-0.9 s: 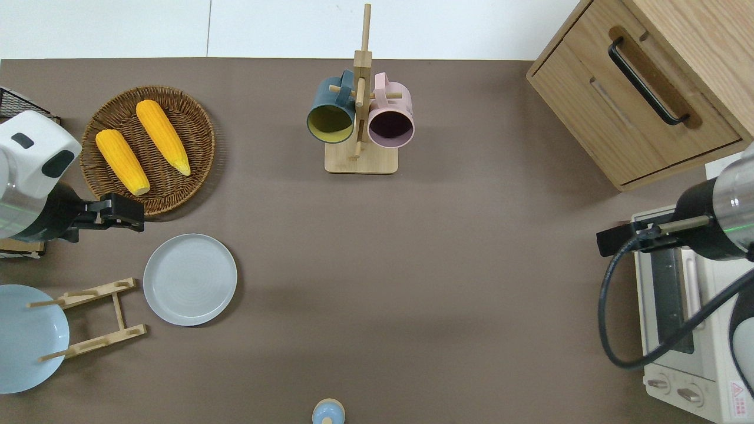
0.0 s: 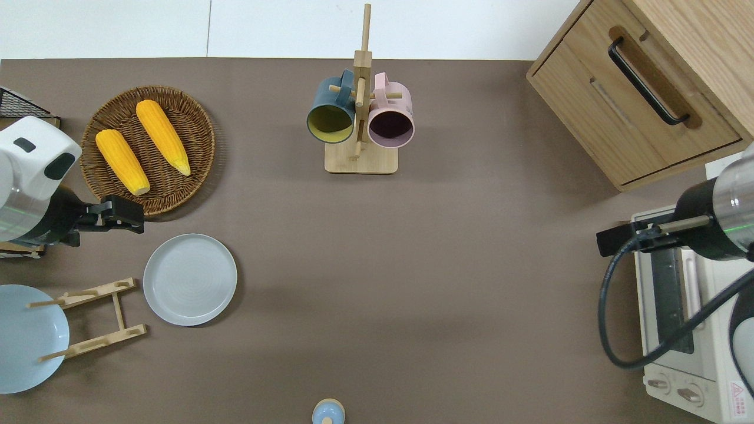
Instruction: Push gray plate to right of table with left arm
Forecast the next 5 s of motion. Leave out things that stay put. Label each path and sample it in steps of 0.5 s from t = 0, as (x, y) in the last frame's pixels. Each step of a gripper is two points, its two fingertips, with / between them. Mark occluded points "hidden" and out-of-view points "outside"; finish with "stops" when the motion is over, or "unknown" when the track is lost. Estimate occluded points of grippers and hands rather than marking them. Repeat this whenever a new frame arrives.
gray plate: (190, 279) (190, 279) (190, 279) (190, 279) (190, 279) (190, 279) (193, 264) (194, 258) (194, 258) (224, 251) (268, 250)
robot's left gripper: (139, 228)/(80, 241) (128, 228)/(72, 239) (141, 247)/(93, 257) (156, 254)/(112, 261) (161, 261)/(121, 264) (167, 262)/(129, 265) (158, 262)/(152, 263) (155, 262)/(154, 262) (156, 262)/(154, 262) (185, 258)/(183, 259) (231, 260)/(230, 261)

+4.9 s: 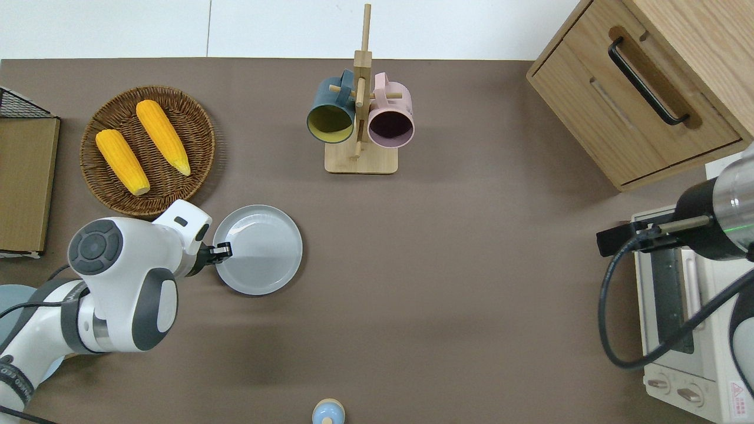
gray plate: (258, 250) (298, 252) (348, 254) (376, 253) (404, 253) (424, 260) (431, 265) stops
robot's left gripper: (221, 259)/(219, 260) (260, 265)/(259, 265) (310, 270)/(309, 271) (338, 270)/(336, 270) (369, 272)/(368, 273) (389, 280)/(387, 280) (398, 282)/(387, 288) (411, 269)/(374, 288) (385, 264)/(341, 279) (284, 230)/(231, 248) (179, 212)/(118, 227)

